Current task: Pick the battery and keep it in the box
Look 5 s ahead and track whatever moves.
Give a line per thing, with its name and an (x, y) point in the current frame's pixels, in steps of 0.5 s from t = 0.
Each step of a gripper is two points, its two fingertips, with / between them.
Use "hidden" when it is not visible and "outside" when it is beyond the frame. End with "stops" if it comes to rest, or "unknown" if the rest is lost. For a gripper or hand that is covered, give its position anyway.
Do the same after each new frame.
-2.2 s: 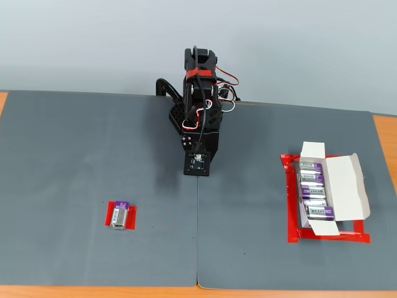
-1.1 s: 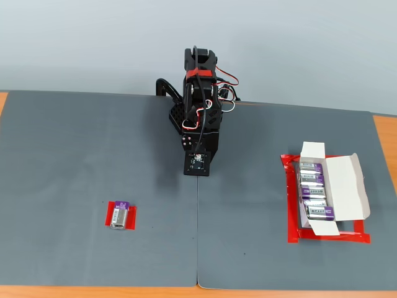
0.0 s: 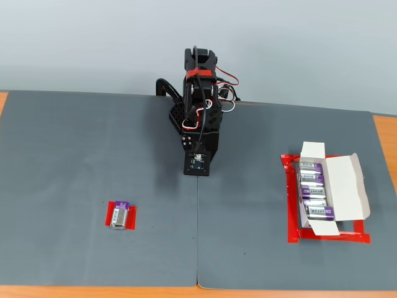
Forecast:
gripper: (199, 175)/(198, 175) (191, 183)/(191, 183) (183, 189)/(183, 188) (150, 194)/(150, 194) (123, 199)/(123, 199) (123, 208)/(123, 207) (125, 210)/(105, 205) (135, 215)/(113, 211) (134, 214)/(113, 210) (131, 215)/(110, 211) (130, 214)/(110, 210)

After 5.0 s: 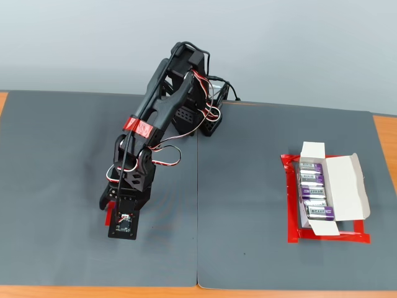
purple and silver 9V battery: hidden hidden hidden (126, 215) (165, 221) (236, 226) (289, 209) (312, 189) (315, 181) (319, 179) (321, 180)
gripper: (130, 214)/(110, 210) (130, 214)/(121, 212) (129, 214)/(121, 212) (128, 213)/(119, 211) (163, 221)/(153, 220) (233, 223)/(224, 226) (285, 206)/(279, 211) (307, 186)/(304, 192) (312, 177)/(310, 183) (318, 175)/(316, 181) (315, 178)/(314, 184)

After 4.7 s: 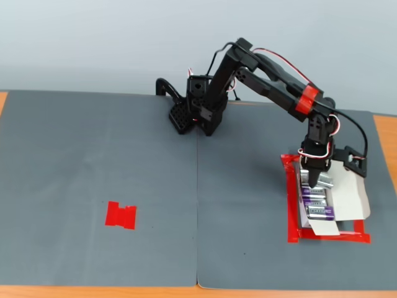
purple and silver 9V battery: (321, 180) (321, 181) (318, 186) (316, 189) stops
gripper: (317, 177)/(315, 183) (315, 178)/(314, 184) (315, 178)/(311, 191) (320, 176)/(320, 178) (310, 173)/(310, 173) (236, 174)/(236, 174) (196, 167)/(196, 167) (195, 171)/(195, 171) (199, 174)/(199, 174) stops

